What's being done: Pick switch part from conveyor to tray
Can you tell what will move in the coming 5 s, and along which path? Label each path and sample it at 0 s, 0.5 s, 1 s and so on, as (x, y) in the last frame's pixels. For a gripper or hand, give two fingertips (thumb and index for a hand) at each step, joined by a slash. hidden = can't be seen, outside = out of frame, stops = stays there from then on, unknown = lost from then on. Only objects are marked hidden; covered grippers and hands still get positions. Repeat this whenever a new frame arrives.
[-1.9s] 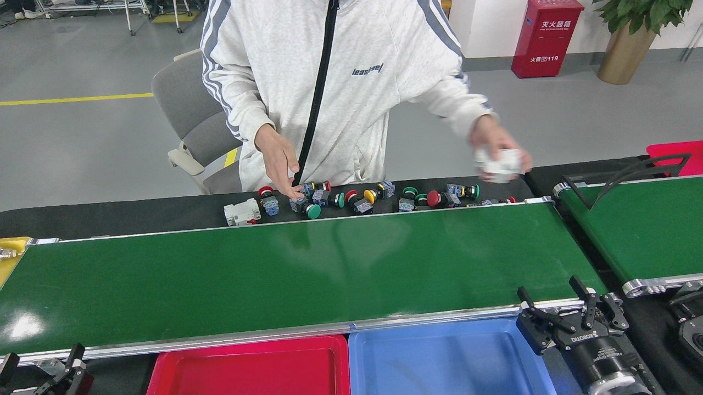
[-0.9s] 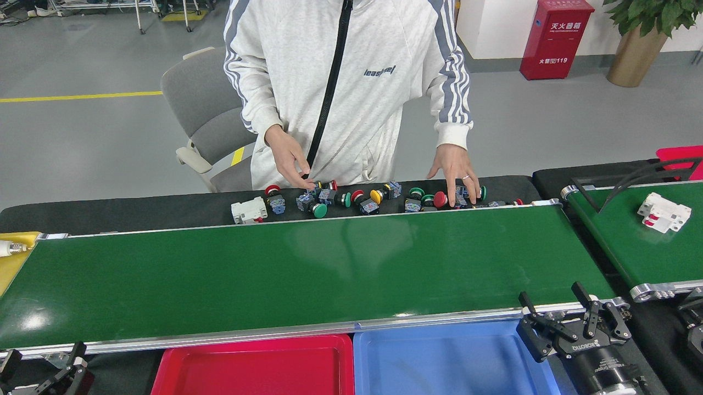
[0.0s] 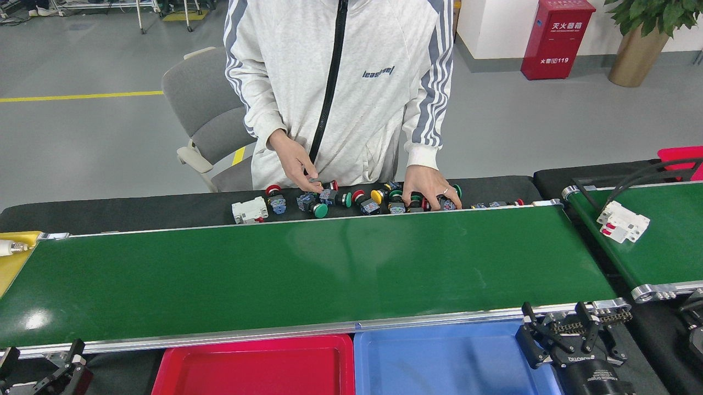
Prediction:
white circuit breaker: (623, 223) (621, 235) (595, 245) (580, 252) (568, 259) (557, 258) (552, 254) (525, 266) (515, 367) (506, 389) (509, 391)
white circuit breaker: (249, 211) (258, 208) (262, 207) (267, 206) (278, 205) (296, 201) (299, 201) (295, 201) (282, 203) stops
red push-button switch: (440, 202) (515, 158) (692, 237) (686, 243) (676, 253) (650, 283) (623, 299) (591, 297) (552, 293) (526, 293) (506, 294)
green push-button switch: (422, 202) (508, 154) (683, 247) (659, 249) (623, 266) (612, 266) (601, 268) (572, 266) (536, 261) (512, 261) (493, 262)
red mushroom button switch: (510, 204) (522, 206) (526, 208) (530, 208) (548, 208) (551, 209) (692, 156) hidden (692, 234) (671, 239) (667, 253)
red push-button switch: (493, 205) (502, 207) (506, 209) (511, 209) (518, 207) (531, 205) (683, 149) hidden (677, 249) (628, 265) (590, 275)
green push-button switch: (336, 199) (344, 198) (348, 198) (352, 198) (362, 198) (379, 198) (383, 198) (379, 198) (367, 196) stops
yellow mushroom button switch: (386, 193) (393, 192) (398, 192) (401, 193) (412, 193) (430, 195) (434, 195) (430, 194) (418, 197) (567, 162) hidden
red mushroom button switch: (366, 202) (374, 202) (378, 202) (381, 202) (391, 202) (409, 204) (413, 204) (409, 204) (398, 203) (554, 157) hidden
green mushroom button switch: (448, 194) (521, 163) (688, 227) (672, 223) (657, 228) (659, 248) (625, 253) (596, 250) (559, 244) (535, 245) (518, 247)
green push-button switch: (397, 202) (403, 203) (407, 203) (411, 203) (422, 204) (439, 206) (443, 206) (438, 206) (428, 206) (574, 169) hidden
red mushroom button switch: (324, 188) (333, 187) (337, 187) (341, 187) (351, 187) (368, 187) (372, 187) (368, 187) (356, 185) stops
green mushroom button switch: (312, 205) (320, 204) (325, 204) (329, 203) (338, 203) (356, 202) (360, 202) (356, 203) (343, 203) stops
red push-button switch: (276, 200) (285, 198) (289, 197) (292, 197) (303, 195) (321, 193) (325, 193) (321, 193) (309, 194) stops
hand on the left: (316, 177)/(322, 190) (323, 177)/(328, 190) (322, 174)/(331, 186) (333, 174)/(341, 186) (340, 173)/(350, 184) (355, 170)/(365, 181) (359, 172)/(369, 183) (350, 171)/(363, 182) (342, 170)/(355, 180) (315, 171)/(327, 181) (286, 168)/(292, 181)
hand on the right: (406, 202)/(437, 208) (490, 145)/(517, 163) (639, 236)/(672, 227) (506, 216)/(552, 210) (502, 198)/(535, 207) (520, 201)/(546, 209) (685, 166)/(702, 149) (688, 218)/(702, 207) (388, 209)/(409, 215) (546, 156)/(558, 169) outside
robot's left gripper: (18, 350)/(78, 343) (17, 343)/(77, 337) (15, 340)/(76, 335) (17, 337)/(78, 332) (40, 321)/(97, 319) (54, 293)/(109, 291) (47, 288)/(103, 295) (56, 325)/(110, 331) (30, 332)/(86, 333) (39, 332)/(94, 333) (53, 328)/(106, 331)
robot's right gripper: (579, 307)/(529, 307) (582, 303)/(532, 305) (602, 291)/(552, 292) (618, 273)/(569, 271) (610, 278)/(563, 276) (584, 267)/(549, 264) (557, 259)/(554, 259) (528, 272)/(523, 273) (563, 347)/(523, 368) (608, 346)/(556, 346) (532, 301)/(487, 307)

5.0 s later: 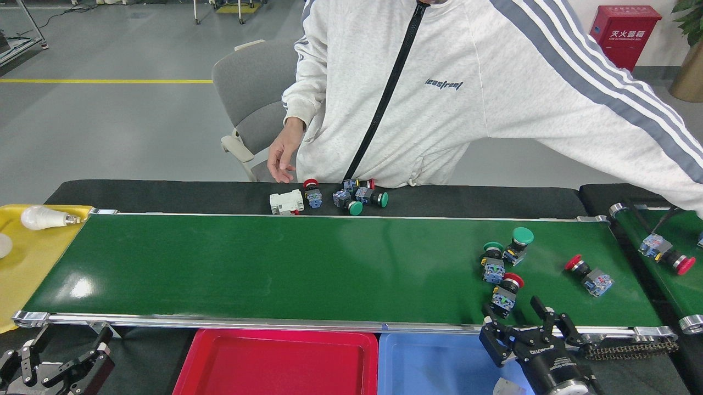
white circuit breaker: (287, 202) (288, 203) (291, 203) (357, 201) (672, 205) hidden (680, 264) (641, 270) (614, 276) (585, 274) (565, 278)
red push-button switch: (505, 294) (483, 291) (460, 283) (431, 296) (355, 339) (327, 389) stops
green push-button switch: (493, 262) (470, 262) (444, 259) (420, 258) (394, 257) (371, 257) (345, 257) (323, 256) (301, 256) (270, 255) (262, 272)
red mushroom button switch: (667, 253) (622, 275) (594, 274) (570, 273) (544, 272) (520, 271) (493, 269) (469, 268) (458, 264) (437, 259) (366, 354)
red push-button switch: (590, 275) (566, 275) (538, 274) (514, 273) (489, 273) (465, 272) (439, 271) (415, 270) (391, 270) (363, 270) (342, 269)
green push-button switch: (371, 198) (372, 198) (379, 194) (426, 165) hidden hidden (699, 244) (677, 254) (666, 249) (634, 256) (621, 283)
yellow mushroom button switch: hidden (687, 242) (669, 247) (645, 253) (582, 260) (558, 258) (531, 255) (508, 254) (486, 252) (459, 249) (439, 251)
red mushroom button switch: hidden hidden (688, 271) (664, 279) (622, 284) (601, 293) (573, 290) (549, 289) (524, 289) (501, 285) (479, 287)
green mushroom button switch: (517, 247) (495, 246) (469, 245) (445, 245) (421, 246) (398, 246) (372, 245) (349, 244) (327, 243) (301, 243) (310, 249)
green push-button switch: hidden hidden (686, 240) (672, 246) (644, 256) (612, 262) (585, 259) (560, 258) (538, 259) (510, 257) (490, 259)
red mushroom button switch: (359, 185) (359, 186) (371, 183) (424, 154) hidden (687, 235) (652, 231) (600, 254) (572, 260) (544, 258) (524, 260)
green mushroom button switch: (348, 202) (348, 202) (369, 199) (429, 180) hidden hidden hidden (659, 250) (631, 255) (599, 254) (583, 258)
red push-button switch: (313, 194) (313, 194) (314, 197) (375, 190) (678, 170) hidden (698, 229) (679, 229) (652, 232) (623, 235) (612, 248)
hand on the left: (286, 168)/(291, 181) (319, 188)/(298, 212) (321, 191)/(297, 212) (380, 190)/(360, 209) (657, 215)/(694, 209) (602, 214)/(629, 202) (396, 171)/(396, 175) (280, 153)/(263, 165) (249, 158)/(241, 171) (232, 160)/(227, 169) (218, 139)/(212, 149)
hand on the right: outside (361, 169)/(373, 190) (360, 193)/(378, 207) (424, 143)/(425, 178) outside (692, 136)/(702, 134) outside outside outside outside (304, 84)/(314, 90)
robot's left gripper: (53, 328)/(106, 331) (55, 328)/(108, 331) (56, 328)/(109, 331) (57, 329)/(109, 333) (57, 329)/(109, 333) (61, 328)/(113, 333) (215, 284)/(258, 306) (279, 262)/(321, 278) (273, 263)/(313, 275) (266, 249)/(271, 250) (263, 276)/(265, 276)
robot's right gripper: (532, 301)/(487, 308) (497, 270)/(455, 278) (460, 264)/(448, 267) (439, 274)/(438, 274) (367, 304)/(330, 340) (414, 288)/(374, 313) (554, 320)/(504, 317) (506, 276)/(460, 278) (462, 265)/(459, 265) (440, 258)/(437, 259) (377, 339)/(365, 354)

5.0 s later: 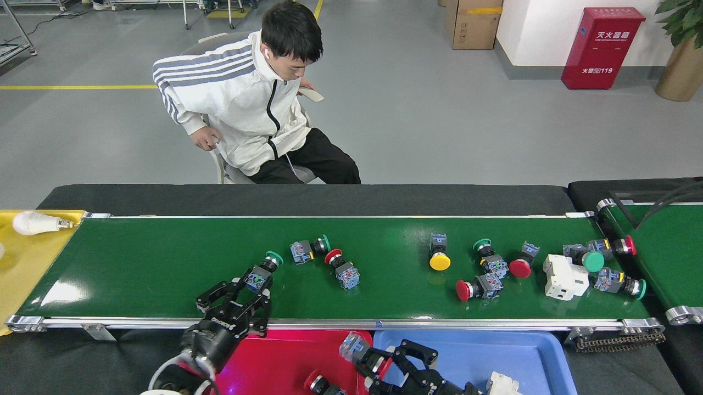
white circuit breaker: (503, 386) (509, 390) (509, 390) (508, 389) (501, 387) (488, 384) (500, 386) hidden hidden (500, 385) (486, 383)
white circuit breaker: (565, 278) (554, 283) (529, 282) (502, 281) (467, 277) (429, 275) (421, 277) (410, 278) (380, 278) (348, 278) (306, 281)
green push-button switch: (261, 272) (246, 383) hidden hidden hidden hidden hidden (259, 394) hidden hidden hidden
red mushroom button switch: (365, 356) (372, 346) (359, 338) (348, 353) (342, 383) (334, 383) (346, 382) (356, 382) (352, 382) hidden (325, 383)
red push-button switch: (342, 269) (328, 269) (305, 268) (278, 269) (246, 272) (208, 276) (226, 283) hidden hidden hidden hidden
green push-button switch: (621, 283) (610, 291) (585, 290) (556, 288) (519, 283) (481, 278) (473, 284) (465, 281) (430, 273) (316, 359) (273, 384)
yellow mushroom button switch: (438, 251) (427, 253) (403, 253) (377, 252) (345, 252) (308, 254) (301, 252) (294, 249) (265, 250) (233, 253) (190, 261)
red mushroom button switch: (479, 287) (465, 291) (440, 290) (412, 289) (378, 289) (340, 289) (331, 288) (321, 286) (290, 285) (257, 288) (215, 296)
green mushroom button switch: (310, 249) (298, 248) (276, 247) (250, 248) (218, 251) (181, 258) (177, 249) (174, 241) (146, 244) (111, 251) (63, 267)
green push-button switch: (490, 259) (478, 262) (455, 262) (429, 260) (395, 259) (359, 259) (351, 258) (342, 257) (314, 258) (282, 260) (240, 266)
red mushroom button switch: (524, 260) (512, 264) (488, 263) (461, 261) (428, 260) (391, 258) (384, 259) (375, 259) (346, 259) (314, 260) (272, 265)
green mushroom button switch: (583, 258) (574, 263) (550, 263) (522, 261) (487, 257) (448, 253) (442, 257) (433, 260) (399, 258) (365, 257) (323, 260)
red push-button switch: (612, 248) (607, 259) (584, 259) (557, 257) (522, 252) (483, 248) (478, 253) (472, 257) (442, 255) (409, 253) (367, 253)
hand on the left: (218, 138)/(212, 149) (218, 126)/(212, 137) (226, 131)/(220, 143) (247, 148)/(241, 160) (272, 170)/(268, 181) outside outside outside outside outside outside
hand on the right: (304, 84)/(314, 90) outside outside outside outside (404, 168)/(412, 173) (428, 179)/(437, 184) (446, 182)/(455, 186) (440, 181)/(449, 186) (427, 179)/(436, 184) (406, 177)/(415, 181)
robot's left gripper: (263, 276)/(265, 277) (211, 353)/(243, 392) (151, 330)/(196, 348) (223, 286)/(265, 306) (223, 279)/(264, 291) (196, 276)/(226, 279) (226, 271)/(232, 273) (215, 316)/(251, 343) (161, 284)/(203, 299) (183, 252)/(222, 264) (172, 263)/(210, 271)
robot's right gripper: (377, 340)/(364, 356) (395, 330)/(362, 368) (458, 293)/(415, 311) (342, 335)/(330, 354) (434, 283)/(400, 310) (527, 299)/(480, 300) (533, 299)/(485, 303) (492, 269)/(456, 277) (442, 271)/(439, 272) (332, 316)/(297, 361) (433, 287)/(392, 308)

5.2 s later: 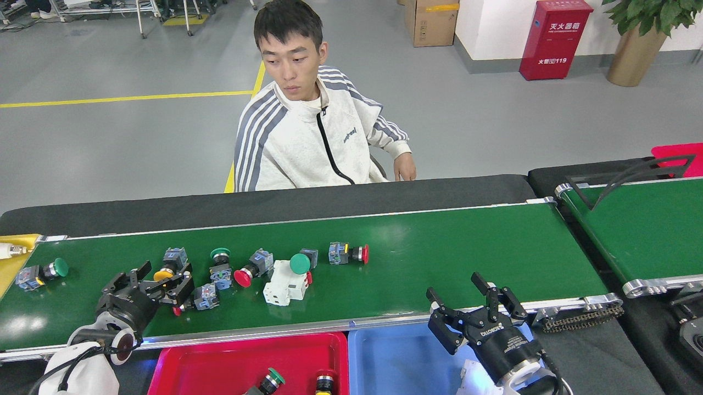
white circuit breaker: (287, 283) (260, 286) (240, 288) (213, 290) (186, 294) (159, 297) (142, 296) (135, 296) (124, 298) (98, 299) (70, 302)
yellow mushroom button switch: (170, 266) (151, 275) (171, 345) (186, 385) (185, 386) (183, 387) (187, 384) (188, 384) (191, 385) (207, 387) (207, 388)
red mushroom button switch: (197, 300) (174, 309) (160, 309) (131, 312) (103, 316) (78, 316) (71, 307) (98, 307) (129, 359) (183, 376) (188, 375)
green mushroom button switch: (42, 274) (15, 280) hidden hidden hidden hidden (197, 190) (213, 214) stops
green push-button switch: (221, 269) (194, 272) (175, 271) (149, 275) (122, 278) (96, 280) (78, 278) (58, 278) (35, 279) (14, 281) hidden
red mushroom button switch: (254, 268) (227, 271) (208, 271) (182, 275) (154, 278) (129, 281) (114, 278) (106, 271) (85, 273) (60, 275) (33, 278)
green mushroom button switch: (304, 261) (277, 263) (259, 265) (232, 268) (205, 271) (179, 273) (161, 272) (147, 267) (134, 267) (110, 268) (88, 271)
red push-button switch: (348, 253) (323, 256) (306, 258) (281, 260) (255, 263) (230, 266) (211, 266) (190, 267) (170, 268) (145, 271) (119, 274)
hand on the left: outside outside (281, 180)/(275, 188) (102, 201)/(97, 204) outside outside (204, 181)/(206, 189) (214, 203)/(223, 211) (214, 202)/(217, 211) (215, 202)/(213, 213) (214, 202)/(211, 214)
hand on the right: (397, 176)/(405, 180) (370, 173)/(381, 181) (334, 176)/(344, 185) (295, 184)/(303, 188) outside outside outside outside outside outside outside
robot's left gripper: (163, 265)/(185, 267) (159, 271)/(163, 271) (156, 343)/(192, 365) (116, 342)/(158, 356) (47, 330)/(95, 328) (52, 324)/(97, 319) (76, 307)/(90, 304) (110, 290)/(117, 290) (131, 355)/(154, 367) (146, 359)/(181, 380) (32, 357)/(81, 354)
robot's right gripper: (473, 278)/(431, 292) (487, 276)/(445, 289) (527, 279)/(482, 286) (550, 287)/(501, 292) (553, 290)/(504, 295) (554, 290)/(505, 296) (556, 293)/(507, 299) stops

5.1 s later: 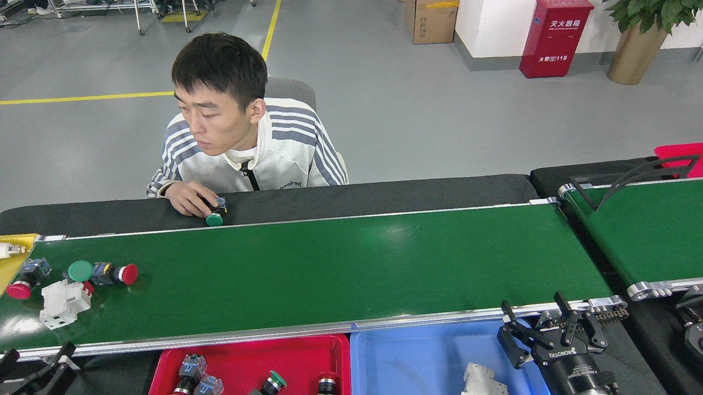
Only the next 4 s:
white circuit breaker: (482, 381) (479, 380) (472, 378) (479, 380) (494, 384) (497, 385) stops
white circuit breaker: (65, 303) (34, 307) (9, 312) (64, 301) (162, 284) (335, 337) (410, 371) (425, 375) (425, 375)
red mushroom button switch: (327, 385) (325, 385) (318, 386) (324, 385) (338, 383) (341, 384) stops
green push-button switch: (268, 386) (265, 387) (260, 389) (265, 387) (277, 383) (279, 384) stops
yellow mushroom button switch: (208, 388) (205, 390) (199, 392) (205, 389) (219, 384) (220, 384) (221, 384) stops
red mushroom button switch: (189, 375) (186, 376) (179, 380) (185, 377) (201, 371) (202, 371) (203, 371) (209, 368) (209, 368)
green mushroom button switch: (216, 212) (213, 213) (202, 216) (211, 213) (233, 206) (235, 206) (236, 206) (244, 203) (245, 203)
red mushroom button switch: (29, 279) hidden hidden hidden (11, 281) (10, 283) (11, 281) (40, 247) (40, 247)
green mushroom button switch: (85, 271) (57, 276) (22, 283) (8, 274) (8, 258) (9, 266) (11, 256) (32, 207) (227, 201)
red push-button switch: (114, 274) (88, 278) (52, 288) (47, 276) (60, 253) (42, 253) (23, 250) (29, 212) (238, 185)
hand on the left: (214, 202)/(211, 214) (210, 204)/(207, 215) (199, 207)/(196, 219) (137, 208)/(113, 220) (56, 210)/(2, 220) (65, 244)/(27, 274) (30, 244)/(29, 264) (42, 220)/(16, 219) (236, 199)/(220, 212)
robot's left gripper: (22, 355)/(72, 350) outside/(51, 309) outside/(39, 305) (4, 311)/(21, 305) (153, 281)/(165, 286) (342, 340)/(353, 352) (378, 337)/(415, 378) (162, 301)/(207, 309) (80, 338)/(127, 343)
robot's right gripper: (558, 297)/(508, 304) (557, 297)/(508, 304) (554, 294)/(505, 303) (535, 295)/(489, 307) (577, 294)/(527, 299) (639, 305)/(581, 306) (630, 315)/(574, 314) (592, 325)/(540, 319) (583, 324)/(532, 321)

